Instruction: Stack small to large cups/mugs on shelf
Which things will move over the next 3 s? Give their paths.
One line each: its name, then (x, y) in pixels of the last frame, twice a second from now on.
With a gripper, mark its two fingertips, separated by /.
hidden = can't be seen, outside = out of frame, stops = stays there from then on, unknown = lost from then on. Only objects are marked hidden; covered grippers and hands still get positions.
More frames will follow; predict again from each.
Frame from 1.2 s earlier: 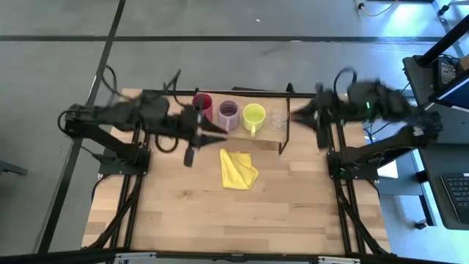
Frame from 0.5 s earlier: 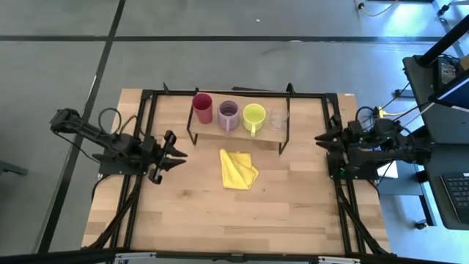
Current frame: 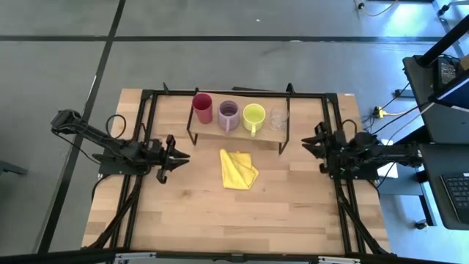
robot's right gripper: (303, 144)/(302, 140) (294, 154)/(293, 151) stops

